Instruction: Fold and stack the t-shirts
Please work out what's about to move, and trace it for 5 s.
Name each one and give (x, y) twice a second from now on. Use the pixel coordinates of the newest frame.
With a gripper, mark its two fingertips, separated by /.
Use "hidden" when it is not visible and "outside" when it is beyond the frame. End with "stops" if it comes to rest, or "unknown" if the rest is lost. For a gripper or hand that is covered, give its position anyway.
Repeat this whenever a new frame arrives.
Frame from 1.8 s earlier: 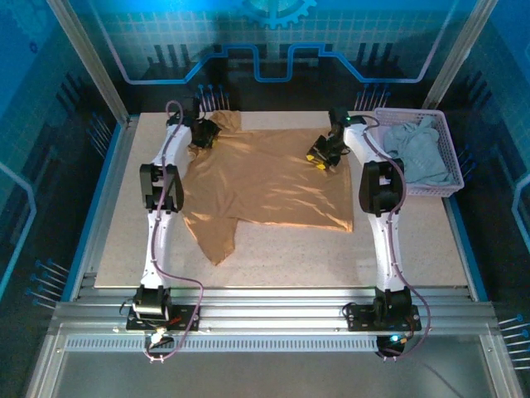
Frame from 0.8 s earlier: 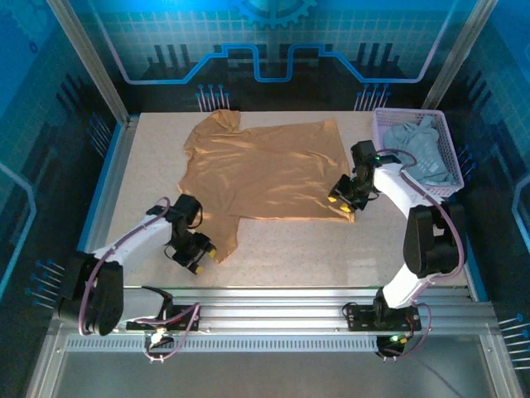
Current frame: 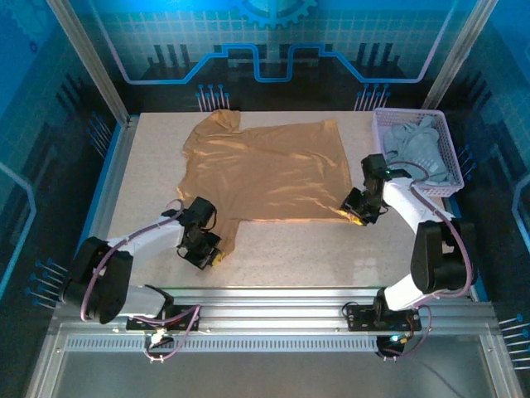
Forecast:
robot's left gripper: (216, 260)/(216, 260) (212, 253)/(212, 253) (206, 256)/(207, 256) (198, 254)/(198, 253) (205, 179)/(205, 178) (209, 152)/(210, 152) (210, 140)/(210, 140) (199, 154)/(213, 143) (172, 213)/(179, 197) (184, 201)/(184, 200) (173, 204)/(173, 204)
robot's right gripper: (344, 213)/(353, 219) (349, 218)/(357, 224) (352, 219)/(353, 220) (353, 236)/(353, 236) (348, 210)/(348, 210) (346, 193)/(346, 193) (347, 186)/(347, 186) (341, 180)/(351, 188) (344, 201)/(357, 210) (346, 207)/(354, 214) (351, 208)/(351, 208)

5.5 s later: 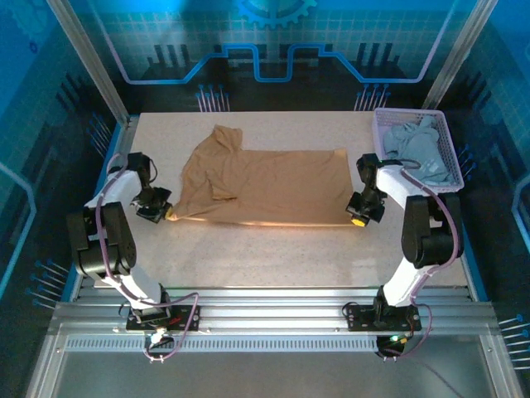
robot's left gripper: (168, 215)/(168, 215) (170, 240)/(177, 229) (177, 246)/(181, 235) (178, 238)/(180, 232) (170, 230)/(170, 229) (169, 234)/(173, 226) (206, 204)/(214, 192) (219, 196)/(221, 195) (227, 190)/(233, 184) (222, 197)/(230, 191) (226, 188)/(229, 186)
robot's right gripper: (358, 223)/(358, 223) (359, 228)/(360, 228) (359, 228)/(360, 228) (359, 231)/(359, 231) (360, 231)/(361, 231) (356, 230)/(362, 232) (322, 194)/(335, 200) (307, 193)/(317, 197) (307, 193)/(317, 198) (308, 197)/(318, 201) (310, 198)/(319, 202)

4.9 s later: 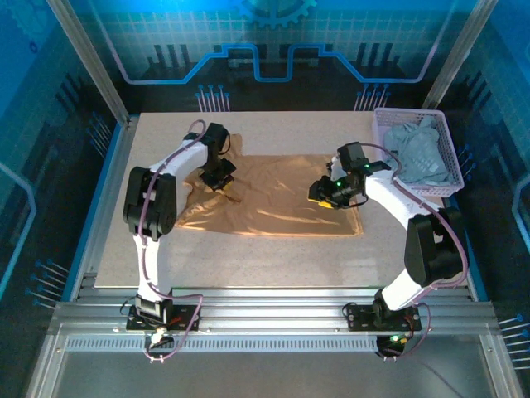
tan t-shirt: (263, 193) (263, 193) (263, 193) (263, 193) (263, 193) (263, 193) (263, 193) (262, 194) (256, 201) (251, 211) (251, 211)
robot's left gripper: (227, 187)/(228, 186) (217, 191)/(226, 184) (223, 187)/(227, 184) (225, 189)/(229, 186) (229, 190)/(229, 189) (240, 172)/(240, 172) (236, 181)/(248, 174) (193, 222)/(196, 219) (176, 241)/(179, 238) (176, 174)/(187, 162) (194, 156)/(208, 146)
robot's right gripper: (310, 198)/(319, 203) (310, 198)/(319, 202) (310, 198)/(318, 202) (310, 198)/(318, 202) (310, 198)/(318, 202) (310, 198)/(318, 202) (311, 199)/(319, 203) (330, 220)/(337, 223) (330, 233)/(338, 236) (328, 178)/(341, 183) (331, 168)/(338, 171)

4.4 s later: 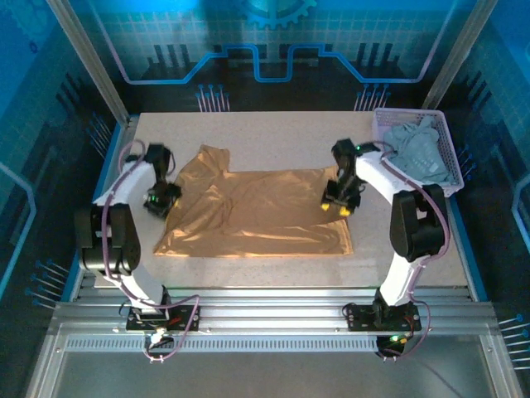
tan t-shirt: (251, 211) (251, 211) (251, 211) (251, 211) (251, 211) (251, 212) (253, 217) (255, 222) (256, 226) stops
robot's left gripper: (166, 217)/(174, 206) (194, 155)/(208, 144) (191, 155)/(205, 145) (195, 149)/(206, 142) (203, 150)/(203, 150) (200, 147)/(200, 147) (188, 161)/(188, 161) (173, 210)/(173, 210) (167, 218)/(167, 217) (166, 238)/(166, 238) (163, 243)/(166, 239)
robot's right gripper: (327, 208)/(340, 213) (331, 166)/(342, 171) (333, 168)/(334, 168) (332, 169)/(333, 169) (331, 169)/(331, 169) (330, 166)/(331, 166) (336, 173)/(336, 173) (342, 202)/(343, 202) (346, 203)/(347, 203) (349, 213)/(349, 213) (348, 214)/(356, 217)

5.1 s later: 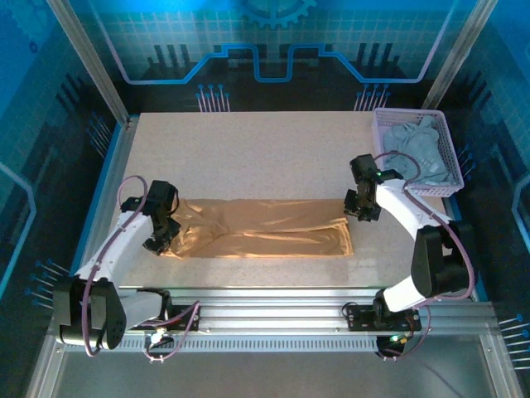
robot's left gripper: (159, 247)/(167, 238) (193, 212)/(201, 205) (190, 217)/(198, 209) (171, 207)/(177, 201) (169, 197)/(169, 197) (195, 205)/(202, 200) (205, 228)/(212, 224) (214, 234)/(214, 234) (231, 260)/(241, 255) (210, 238)/(218, 231) (214, 261)/(223, 256)
robot's right gripper: (350, 213)/(359, 216) (336, 208)/(336, 208) (342, 223)/(345, 224) (325, 216)/(328, 217) (331, 209)/(334, 210) (326, 199)/(332, 200) (312, 190)/(320, 192) (313, 197)/(320, 198) (315, 202)/(322, 203) stops

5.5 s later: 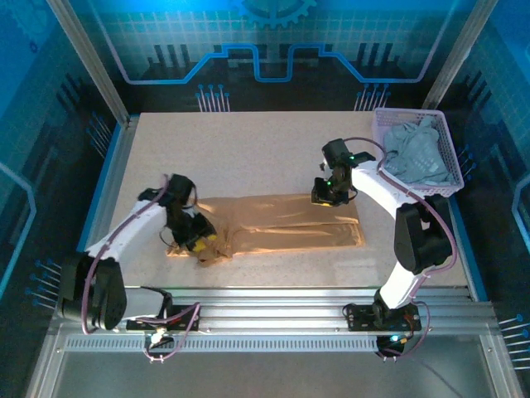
robot's left gripper: (204, 246)/(213, 240) (185, 237)/(191, 233) (188, 236)/(193, 233) (186, 232)/(186, 232) (184, 217)/(185, 217) (184, 209)/(184, 209) (177, 206)/(183, 204) (199, 223)/(209, 217) (213, 229)/(221, 222) stops
robot's right gripper: (315, 202)/(321, 203) (306, 206)/(313, 207) (305, 208)/(311, 210) (308, 211)/(314, 213) (314, 219)/(318, 220) (315, 219)/(319, 219) (314, 218)/(319, 219) (304, 199)/(313, 200) (302, 203)/(311, 204) stops

